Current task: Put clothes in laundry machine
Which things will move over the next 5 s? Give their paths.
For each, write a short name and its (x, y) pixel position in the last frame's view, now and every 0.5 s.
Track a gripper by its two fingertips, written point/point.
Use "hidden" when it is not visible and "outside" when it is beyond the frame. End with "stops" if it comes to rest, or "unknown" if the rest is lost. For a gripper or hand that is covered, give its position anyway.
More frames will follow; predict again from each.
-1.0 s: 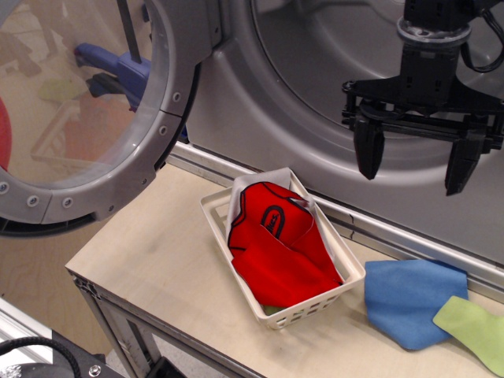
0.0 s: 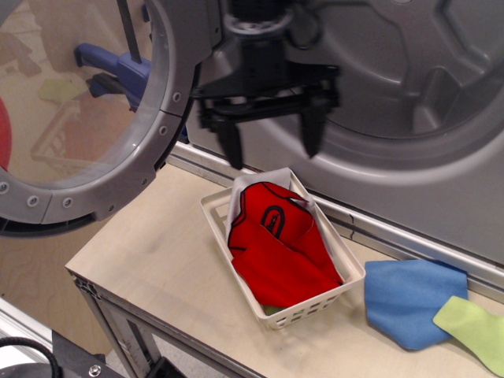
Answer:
red cloth with black trim: (280, 232) (280, 232) (280, 232) (280, 235) (280, 238) (278, 233) (276, 228) (322, 181) (387, 122) (374, 113) (360, 120)
plain red cloth: (282, 268) (282, 268) (282, 268) (282, 268) (280, 269) (273, 271) (266, 272) (298, 262) (339, 252) stops
light grey cloth: (276, 214) (276, 214) (276, 214) (277, 219) (279, 226) (278, 217) (277, 207) (325, 159) (394, 109) (389, 104) (381, 113)
black robot gripper: (237, 168)/(312, 156) (236, 187)/(304, 172) (248, 202)/(307, 184) (242, 223)/(298, 208) (225, 233)/(282, 217) (241, 213)/(279, 203) (257, 194)/(276, 190) (304, 143)/(324, 139) (369, 83)/(391, 80) (359, 77)/(379, 76) (349, 86)/(367, 87)

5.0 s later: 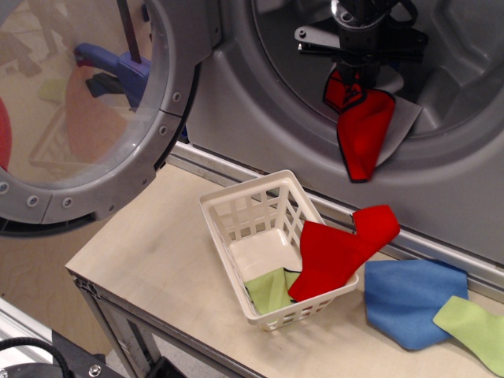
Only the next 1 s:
red cloth with black trim: (360, 120) (352, 122) (346, 124)
black robot gripper: (349, 86)/(367, 87) (322, 93)/(374, 95) (310, 105)/(376, 107)

